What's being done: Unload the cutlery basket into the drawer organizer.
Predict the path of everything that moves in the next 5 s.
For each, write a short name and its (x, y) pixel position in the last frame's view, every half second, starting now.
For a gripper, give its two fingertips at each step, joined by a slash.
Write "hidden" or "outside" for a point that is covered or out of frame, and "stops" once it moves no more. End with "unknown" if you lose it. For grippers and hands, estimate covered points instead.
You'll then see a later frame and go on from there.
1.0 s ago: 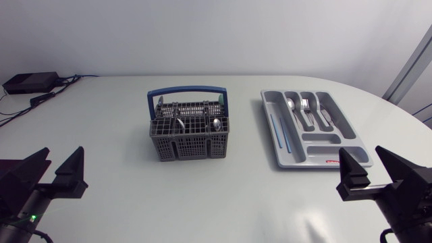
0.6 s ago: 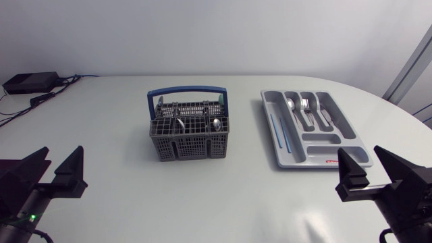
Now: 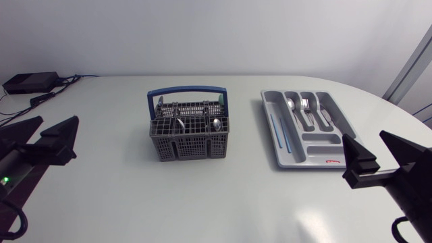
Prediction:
robot's left gripper: (47, 123)/(85, 124) (85, 125)/(119, 130) (128, 130)/(159, 136) (159, 129)/(185, 132) (169, 125)/(190, 126) (171, 123)/(190, 124) (175, 120)/(193, 121) (178, 123)/(196, 124) (178, 121)/(197, 122) (176, 127)/(187, 127) (179, 131)/(184, 131)
robot's right gripper: (340, 136)/(380, 134) (340, 123)/(379, 123) (333, 123)/(370, 124) (330, 122)/(366, 124) (328, 121)/(365, 123) (327, 124)/(363, 126) (327, 123)/(363, 125) (328, 122)/(364, 124) (316, 141)/(353, 139) (320, 138)/(358, 137) (322, 140)/(360, 138)

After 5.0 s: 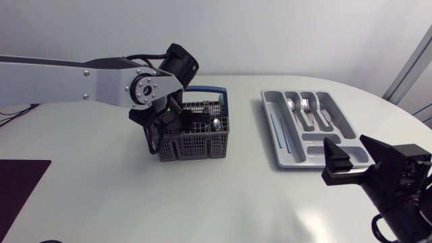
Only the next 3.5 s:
gray cutlery basket with blue handle: (190, 127) (190, 127) (190, 127) (190, 127) (184, 128) (178, 128) (173, 128) (173, 128)
silver fork: (182, 130) (182, 130) (182, 130) (180, 126) (176, 122) (170, 117) (164, 108) (171, 95)
robot's left gripper: (179, 131)/(184, 131) (183, 130)/(183, 130) (172, 129)/(185, 129) (175, 124)/(182, 124) (181, 124)/(181, 124) (173, 108)/(173, 108) (159, 105)/(159, 105) (181, 97)/(181, 97)
robot's right gripper: (322, 140)/(360, 138) (321, 142)/(359, 140) (319, 144)/(357, 142) (319, 145)/(357, 142) (319, 145)/(356, 142) (319, 145)/(356, 142) (319, 143)/(358, 140) (313, 152)/(350, 145)

